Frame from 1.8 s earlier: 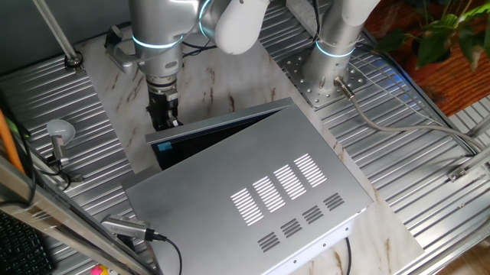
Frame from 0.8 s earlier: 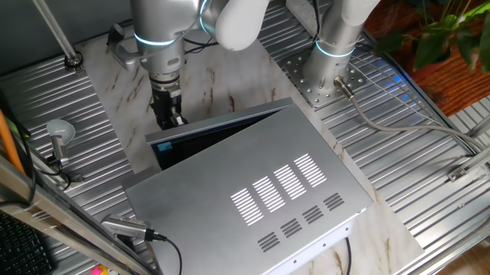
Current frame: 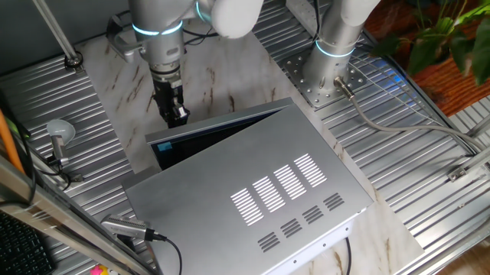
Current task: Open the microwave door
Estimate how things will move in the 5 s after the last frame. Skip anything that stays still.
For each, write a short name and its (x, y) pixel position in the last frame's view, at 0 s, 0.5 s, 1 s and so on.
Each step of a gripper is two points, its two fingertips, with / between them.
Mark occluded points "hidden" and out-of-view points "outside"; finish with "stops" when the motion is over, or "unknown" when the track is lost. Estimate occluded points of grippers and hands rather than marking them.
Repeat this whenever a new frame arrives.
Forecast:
gripper: (178, 133)/(174, 129) (180, 123)/(172, 116) (179, 122)/(172, 116) (178, 121)/(174, 117) (178, 122)/(173, 118) (177, 112)/(172, 108) (172, 110)/(168, 106) (172, 110)/(168, 106) (172, 111)/(168, 106) (171, 102)/(167, 98) (171, 102)/(166, 98)

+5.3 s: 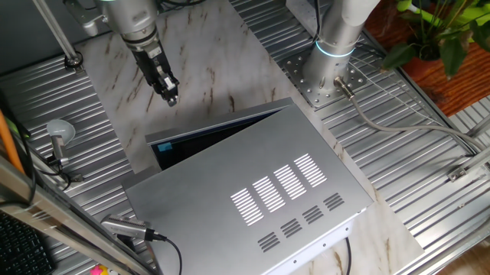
gripper: (171, 102)/(167, 98) (171, 102)/(167, 98) (171, 102)/(166, 98) (175, 110)/(171, 105) (174, 128)/(170, 123) (175, 138)/(167, 127) (171, 139)/(163, 129) (170, 138)/(161, 128) (172, 129)/(162, 119) stops

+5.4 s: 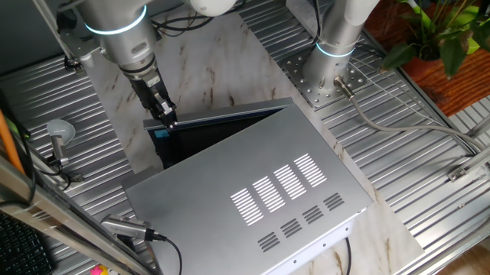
silver and black microwave door: (219, 134) (219, 135) (219, 136) (219, 136) (219, 136) (219, 136) (219, 134) (219, 127) (219, 122) (220, 119) (220, 117)
gripper: (169, 128)/(160, 118) (166, 129)/(157, 120) (163, 130)/(153, 121) (161, 133)/(151, 123) (163, 142)/(154, 131) (160, 142)/(158, 139) (162, 135)/(162, 135) (170, 122)/(170, 122) (176, 115)/(176, 115) (179, 109)/(179, 109) (181, 106)/(181, 106)

